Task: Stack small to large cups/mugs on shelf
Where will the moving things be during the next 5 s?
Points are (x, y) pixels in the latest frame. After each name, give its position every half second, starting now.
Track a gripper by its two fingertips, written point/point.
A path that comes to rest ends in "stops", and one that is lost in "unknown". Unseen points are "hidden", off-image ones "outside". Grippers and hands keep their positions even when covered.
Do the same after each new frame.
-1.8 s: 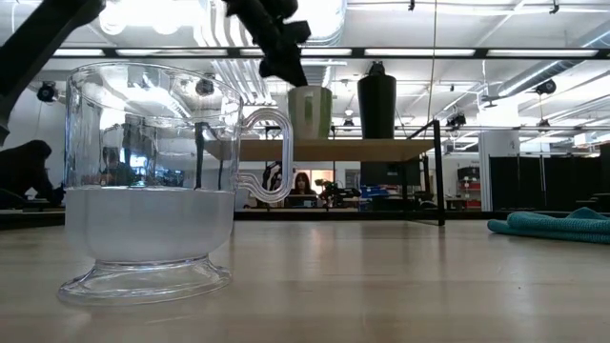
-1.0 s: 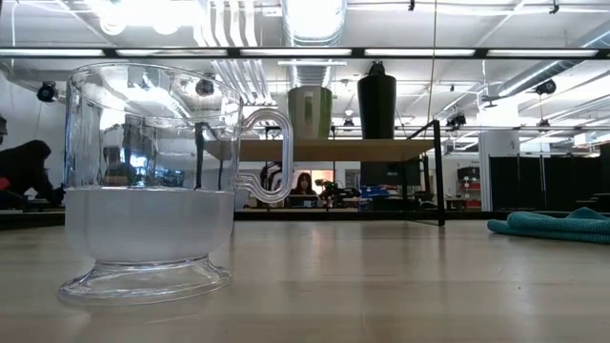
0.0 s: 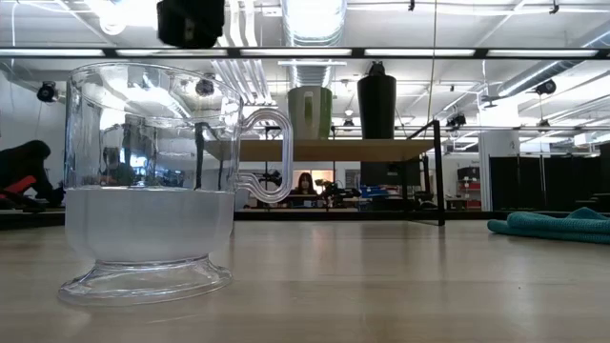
clear glass mug: (158, 181) (158, 181) (158, 181) (159, 180) (159, 179) (159, 178) (120, 115) (155, 33) (219, 4) (222, 31) (234, 38)
robot's left gripper: (214, 28)/(215, 22) (163, 43)/(165, 36) (159, 75)/(160, 68) (160, 86)/(162, 78) (146, 106)/(147, 98) (148, 112)/(150, 104) (130, 115)/(130, 115) (164, 23)/(164, 23) outside (209, 29)/(209, 29) (224, 35)/(224, 35)

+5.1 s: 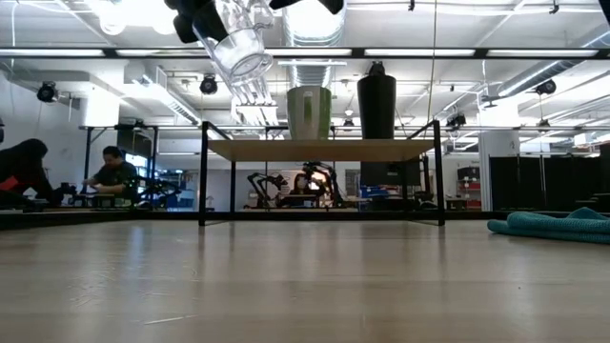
clear glass mug: (236, 38) (237, 50) (237, 50) (236, 50) (236, 50) (238, 53) (242, 50) (249, 62) (254, 81) (239, 88) (219, 91)
robot's left gripper: (226, 38)/(226, 38) (236, 45)/(236, 45) (231, 53)/(231, 53) (234, 45)/(234, 45) (235, 49)/(235, 49) (238, 48)/(238, 48) (238, 32)/(239, 31) stops
robot's right gripper: outside/(272, 4) (268, 13)/(272, 20) (268, 19)/(272, 25) (260, 27)/(263, 31) (262, 30)/(262, 31) (265, 34)/(266, 34) (263, 26)/(263, 27) (264, 47)/(264, 47) (271, 68)/(271, 69) (259, 61)/(260, 62) (219, 76)/(219, 76)

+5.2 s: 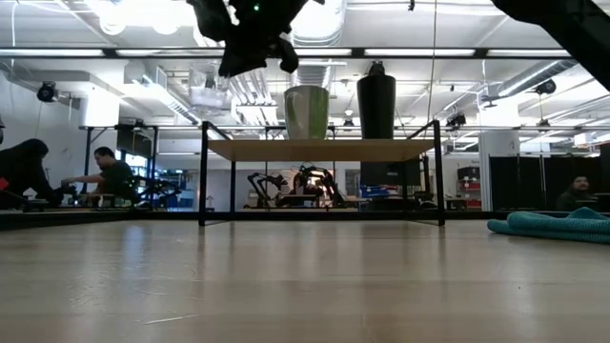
clear glass mug: (211, 92) (231, 101) (245, 113) (249, 119) stops
robot's left gripper: (228, 22)/(231, 22) (228, 23)/(231, 22) (228, 22)/(231, 22) (228, 17)/(231, 16) (223, 10)/(226, 9) (223, 10)/(226, 9) (223, 10)/(226, 9) (223, 10)/(226, 9) (223, 11)/(226, 10) (235, 9)/(238, 7) (267, 47)/(270, 46)
robot's right gripper: (222, 72)/(223, 72) (239, 76)/(240, 76) (256, 91)/(257, 91) (260, 105)/(260, 105) (256, 108)/(261, 109) (252, 108)/(259, 109) (247, 104)/(256, 106) (246, 88)/(255, 90) (263, 58)/(269, 59) (309, 19)/(313, 22) outside

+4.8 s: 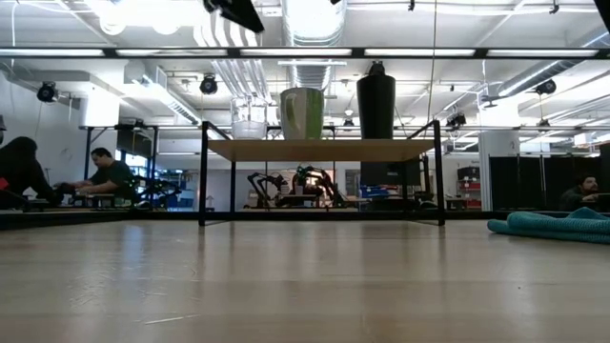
robot's left gripper: (257, 28)/(260, 27) (269, 24)/(272, 23) outside outside outside outside (84, 17)/(84, 16) (106, 34)/(106, 33) (128, 49)/(128, 48) (151, 68)/(151, 67) (163, 82)/(163, 81)
robot's right gripper: (327, 2)/(331, 4) outside outside outside outside (491, 23)/(491, 23) (500, 56)/(500, 56) (481, 76)/(481, 76) (468, 103)/(468, 103) stops

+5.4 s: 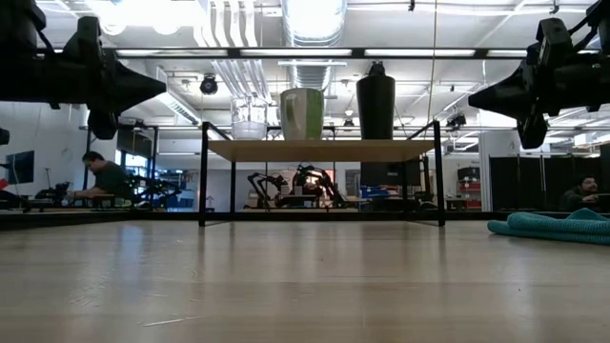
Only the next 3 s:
robot's left gripper: (165, 90)/(165, 89) (165, 98)/(165, 97) (166, 103)/(166, 102) stops

